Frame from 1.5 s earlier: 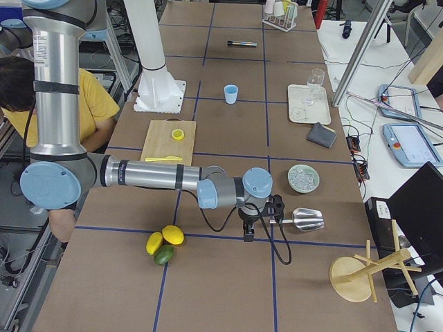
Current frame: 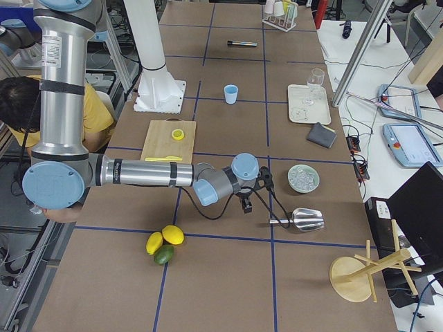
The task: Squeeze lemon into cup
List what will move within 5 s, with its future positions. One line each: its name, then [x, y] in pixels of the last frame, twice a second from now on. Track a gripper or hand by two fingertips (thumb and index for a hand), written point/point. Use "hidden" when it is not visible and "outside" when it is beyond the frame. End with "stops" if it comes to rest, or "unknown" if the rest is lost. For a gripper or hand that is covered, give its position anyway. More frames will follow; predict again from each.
hand (lower, on knee) on the left: outside outside outside [61, 202]/[56, 214] [67, 202]/[60, 212] [69, 203]/[64, 213] [72, 204]/[68, 214] stops
hand (upper, with bracelet) on the right: outside outside outside [42, 164]/[35, 171] [45, 164]/[39, 171] [47, 166]/[41, 173] [48, 169]/[42, 176] stops
robot's right gripper: [240, 189]/[246, 209] [228, 147]/[230, 165] [208, 126]/[206, 142] [186, 119]/[184, 133] [182, 120]/[179, 134] [181, 124]/[178, 138] [180, 127]/[177, 140] [180, 129]/[177, 141] [180, 131]/[178, 140] [181, 129]/[179, 137] [181, 129]/[180, 135]

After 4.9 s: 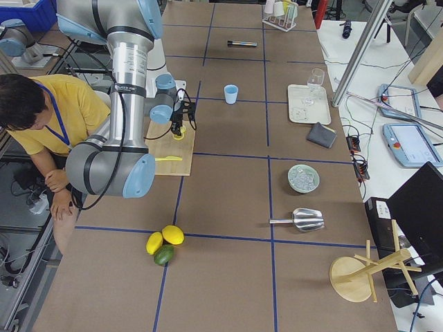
yellow lemon slice: [181, 129] [195, 115] [209, 100] [223, 85] [227, 85] [230, 84] [231, 84] [231, 85] hidden hidden hidden
robot's left gripper: outside outside outside outside outside outside outside outside outside outside [254, 3]/[252, 8]
robot's right gripper: [181, 129]/[180, 135] [186, 122]/[184, 128] [201, 103]/[199, 110] [223, 85]/[221, 92] [231, 80]/[228, 87] [232, 82]/[229, 88] [232, 83]/[229, 90] [232, 84]/[229, 90] [232, 84]/[229, 92] [235, 82]/[230, 91] [239, 90]/[235, 103]

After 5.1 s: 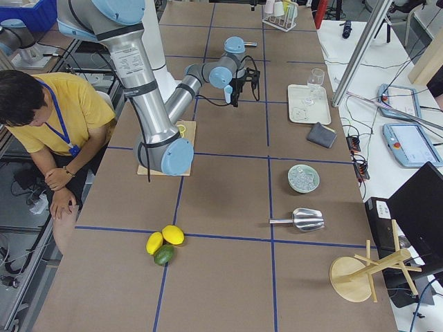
steel muddler with black tip: [242, 44] [242, 44] [242, 44] [242, 44] [242, 44] [243, 43] [245, 42] [249, 43] [252, 48] [255, 54] [253, 58]
robot's left gripper: [254, 6]/[252, 10] [248, 23]/[247, 28] [250, 32]/[248, 38] [251, 37]/[249, 43] [251, 40]/[249, 46] [250, 44]/[249, 46] [252, 42]/[251, 44] [255, 47]/[254, 48] [258, 54]/[256, 56] [266, 48]/[263, 49] [255, 54]/[252, 55]
robot's right gripper: [240, 93]/[235, 107] [241, 117]/[240, 132] [242, 124]/[241, 139] [241, 124]/[240, 139] [241, 124]/[240, 139] [241, 123]/[240, 139] [241, 121]/[240, 137] [242, 121]/[241, 136] [245, 123]/[244, 139] [245, 125]/[243, 141] [243, 127]/[241, 143]

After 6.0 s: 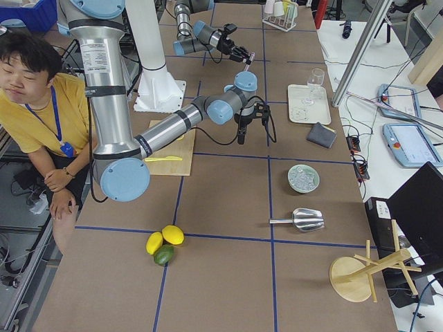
steel muddler with black tip: [246, 66] [241, 70] [236, 75] [233, 77] [233, 77] [238, 73] [245, 66] [252, 58] [254, 52] [251, 45] [248, 39]
robot's left gripper: [253, 61]/[251, 63] [244, 65]/[242, 67] [241, 69]/[238, 71] [241, 71]/[238, 74] [241, 72]/[238, 74] [243, 63]/[240, 65] [253, 52]/[250, 55] [263, 48]/[260, 51] [266, 45]/[264, 48] [265, 36]/[264, 38] [257, 34]/[257, 36]

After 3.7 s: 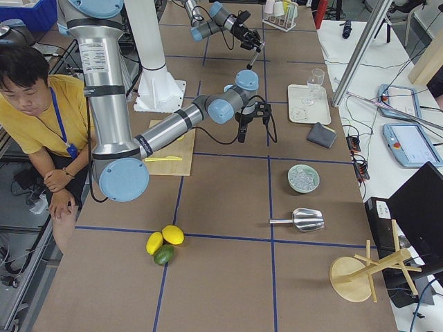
steel muddler with black tip: [255, 55] [253, 49] [250, 42] [247, 36] [246, 37] [245, 39] [244, 40] [243, 42] stops
robot's left gripper: [263, 48]/[261, 51] [267, 42]/[265, 45] [262, 34]/[261, 36] [256, 35]/[255, 37] [254, 38]/[254, 40] [253, 39]/[253, 41] [252, 40]/[252, 43] [252, 40]/[252, 43] [250, 43]/[249, 46] [249, 43]/[249, 46] [250, 38]/[249, 46]

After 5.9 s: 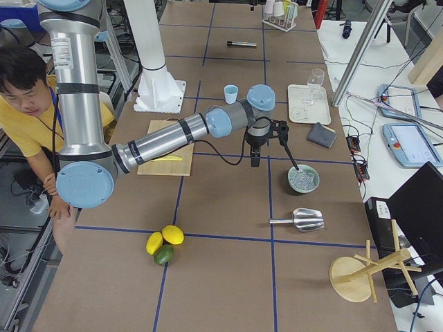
robot's left gripper: [254, 5]/[251, 9] outside outside outside outside outside outside stops
robot's right gripper: [253, 147]/[254, 166] [248, 164]/[250, 185] [246, 168]/[248, 189] [245, 170]/[247, 191] [244, 175]/[246, 196] [244, 173]/[245, 195] [244, 172]/[246, 193] [245, 172]/[247, 193] [242, 177]/[243, 198] [235, 197]/[237, 220] [230, 204]/[232, 228]

